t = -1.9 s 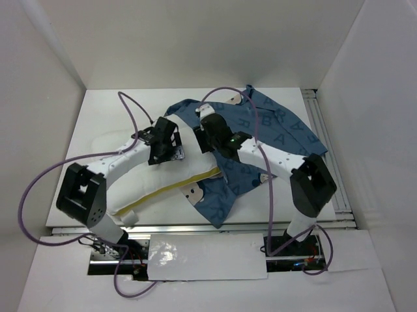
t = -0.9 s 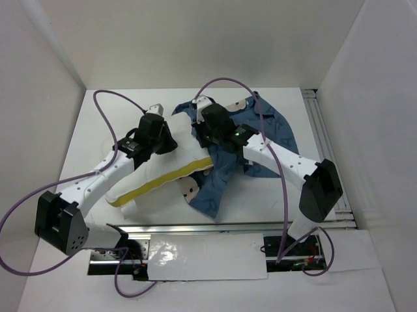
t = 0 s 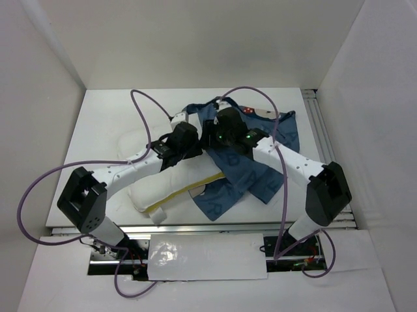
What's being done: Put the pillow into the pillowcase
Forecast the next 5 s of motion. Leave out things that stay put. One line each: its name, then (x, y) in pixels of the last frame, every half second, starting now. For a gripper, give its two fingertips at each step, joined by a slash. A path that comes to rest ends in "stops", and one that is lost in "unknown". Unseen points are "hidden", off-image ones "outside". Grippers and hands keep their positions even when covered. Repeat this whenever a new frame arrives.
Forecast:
white pillow with yellow trim: (172, 164) (173, 164) (174, 162) (181, 156) (192, 158) (197, 162) (192, 161) (192, 161) (193, 159) (194, 167) (184, 166)
blue printed pillowcase: (242, 149) (242, 149) (243, 147) (246, 143) (253, 143) (260, 148) (260, 154) (260, 155) (260, 155) (257, 159) (243, 158)
robot's left gripper: (191, 150)/(202, 148) (182, 161)/(201, 170) (193, 171)/(193, 171) (198, 162)/(198, 162) (210, 154)/(210, 154) (217, 163)/(217, 163) (187, 177)/(202, 180) (173, 141)/(193, 139) (194, 145)/(194, 145) (195, 145)/(195, 145) (194, 138)/(194, 138)
robot's right gripper: (199, 144)/(211, 143) (232, 154)/(253, 154) (231, 185)/(250, 182) (242, 172)/(243, 172) (216, 172)/(216, 172) (215, 183)/(216, 182) (221, 178)/(237, 169) (217, 116)/(231, 113) (227, 114)/(228, 114) (215, 120)/(215, 120) (190, 116)/(190, 116)

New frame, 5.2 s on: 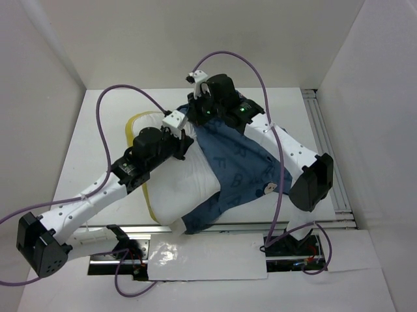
white pillow with yellow trim: (179, 166) (185, 166) (191, 166) (193, 166) (191, 164) (189, 162) (188, 160) (191, 154) (196, 145) (198, 158) (202, 158)
blue printed pillowcase: (237, 157) (239, 150) (241, 142) (241, 138) (240, 136) (239, 134) (239, 132) (239, 134) (241, 143) (246, 144) (246, 145)
robot's left gripper: (194, 139)/(194, 139) (193, 140)/(193, 140) (189, 137)/(198, 138) (181, 136)/(199, 139) (196, 184)/(211, 199) (201, 188)/(201, 188) (201, 179)/(201, 179) (207, 160)/(207, 160) (218, 144)/(218, 144) (184, 177)/(204, 182) (155, 167)/(175, 160)
robot's right gripper: (184, 118)/(184, 118) (174, 125)/(174, 125) (180, 133)/(182, 133) (191, 105)/(209, 103) (234, 142)/(254, 144) (241, 174)/(262, 174) (244, 178)/(252, 176) (226, 165)/(226, 165) (207, 176)/(207, 176) (205, 178)/(217, 165) (190, 114)/(209, 107)

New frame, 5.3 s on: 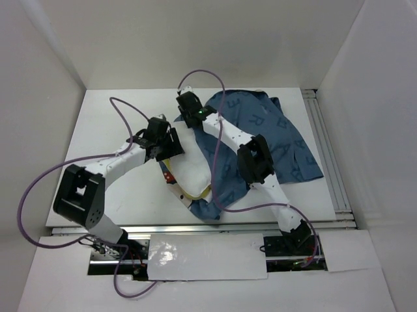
white pillow with yellow trim: (205, 157) (211, 153) (202, 125) (194, 127) (185, 125) (197, 128) (210, 155) (212, 156) (212, 155) stops
blue printed pillowcase: (246, 146) (249, 143) (213, 93) (214, 116) (226, 127) (246, 106) (242, 138) (248, 142) stops
robot's left gripper: (170, 156)/(183, 151) (190, 151)/(190, 151) (199, 134)/(199, 134) (184, 119)/(184, 119) (171, 126)/(171, 126) (184, 138)/(184, 138) (199, 150)/(199, 150) (179, 149)/(191, 151) (142, 166)/(160, 158) (161, 147)/(176, 140) (178, 143)/(181, 141)
robot's right gripper: (193, 120)/(201, 116) (200, 112)/(200, 112) (190, 83)/(190, 83) (192, 92)/(192, 92) (197, 98)/(197, 98) (190, 96)/(190, 96) (198, 111)/(198, 111) (193, 125)/(212, 119) (177, 146)/(193, 132) (196, 118)/(210, 112) (203, 118)/(209, 115)

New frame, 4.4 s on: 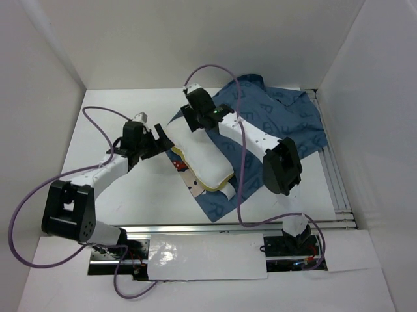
white pillow with yellow trim: (212, 154) (212, 153) (214, 150) (218, 149) (220, 149) (218, 149) (218, 149) (219, 148) (225, 140) (222, 143) (215, 153)
blue printed pillowcase: (250, 140) (250, 140) (250, 139) (245, 139) (241, 139) (240, 139) (239, 138) (240, 137) (245, 132) (243, 136) (236, 146)
robot's left gripper: (157, 151)/(173, 144) (174, 144)/(183, 140) (184, 140)/(184, 140) (190, 136)/(190, 136) (186, 135)/(187, 135) (175, 143)/(182, 142) (193, 178)/(206, 181) (208, 173)/(213, 174) (219, 159)/(219, 159) (213, 170)/(214, 170) (174, 172)/(192, 172)
robot's right gripper: (193, 124)/(208, 117) (199, 116)/(210, 111) (206, 116)/(206, 116) (178, 124)/(178, 124) (181, 126)/(182, 126) (189, 128)/(208, 123) (239, 170)/(261, 170) (236, 178)/(250, 176) (233, 174)/(233, 174) (225, 184)/(235, 181) (203, 162)/(222, 152)

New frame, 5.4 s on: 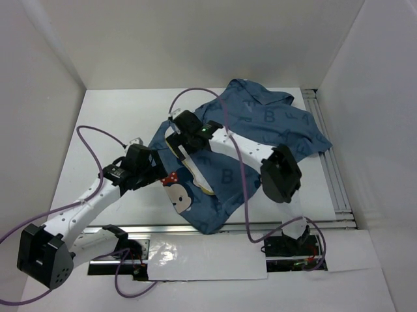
white pillow with yellow trim: (214, 153) (217, 149) (222, 140) (228, 135) (231, 131) (227, 130) (226, 144) (218, 148) (213, 147) (208, 150) (204, 154)
blue printed pillowcase: (235, 146) (237, 145) (239, 142) (241, 140) (244, 137) (242, 138) (248, 142) (236, 149) (228, 149) (224, 148) (222, 148)
robot's left gripper: (147, 182)/(166, 174) (149, 180)/(164, 173) (181, 158)/(197, 154) (198, 155)/(216, 148) (208, 164)/(222, 159) (221, 154)/(221, 154) (186, 155)/(186, 155) (163, 148)/(163, 148) (162, 144)/(162, 144) (177, 159)/(180, 160) (153, 169)/(172, 164)
robot's right gripper: (181, 155)/(198, 142) (195, 147)/(195, 147) (206, 121)/(207, 121) (210, 118)/(211, 118) (210, 112)/(211, 112) (212, 112)/(213, 112) (211, 136)/(212, 136) (206, 147)/(207, 146) (197, 146)/(198, 145) (177, 156)/(183, 153) (177, 161)/(187, 154)

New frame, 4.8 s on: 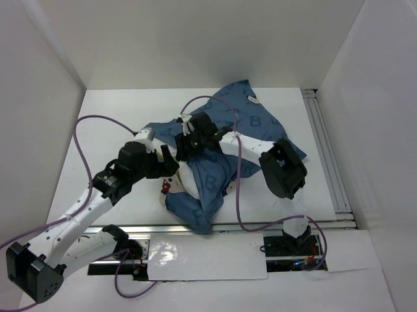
white pillow with yellow trim: (204, 153) (204, 154) (203, 154) (196, 152) (192, 147) (192, 155) (192, 158) (192, 158) (192, 158) (186, 152) (182, 150)
blue printed pillowcase: (222, 148) (223, 149) (223, 149) (214, 149) (207, 146) (207, 153) (206, 155) (205, 155) (204, 155) (202, 147) (197, 144)
robot's left gripper: (160, 166)/(178, 165) (154, 177)/(171, 171) (164, 172)/(164, 172) (149, 155)/(149, 155) (140, 144)/(140, 144) (145, 138)/(157, 135) (142, 154)/(158, 146) (145, 187)/(161, 177) (157, 182)/(157, 182) (148, 160)/(148, 160) (150, 150)/(162, 146)
robot's right gripper: (177, 159)/(186, 154) (174, 163)/(185, 153) (164, 161)/(174, 148) (174, 148)/(174, 148) (171, 143)/(171, 143) (162, 154)/(167, 149) (169, 153)/(181, 142) (163, 164)/(168, 158) (163, 175)/(170, 165) (167, 167)/(167, 167) (162, 170)/(162, 170)

